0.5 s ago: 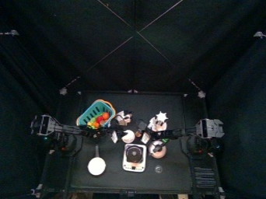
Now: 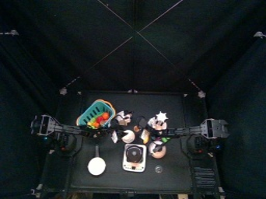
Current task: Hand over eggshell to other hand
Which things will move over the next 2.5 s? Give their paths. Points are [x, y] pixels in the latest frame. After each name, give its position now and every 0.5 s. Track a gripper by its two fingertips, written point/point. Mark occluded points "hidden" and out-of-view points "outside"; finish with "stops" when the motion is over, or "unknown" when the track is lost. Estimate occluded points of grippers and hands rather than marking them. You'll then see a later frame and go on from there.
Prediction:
robot's left gripper: [126, 128]/[129, 135] [128, 125]/[131, 133] [130, 124]/[135, 130] stops
robot's right gripper: [137, 128]/[138, 126] [134, 128]/[134, 126] [133, 129]/[133, 127] [133, 128]/[133, 127] [132, 129]/[133, 126] [132, 132]/[135, 126]

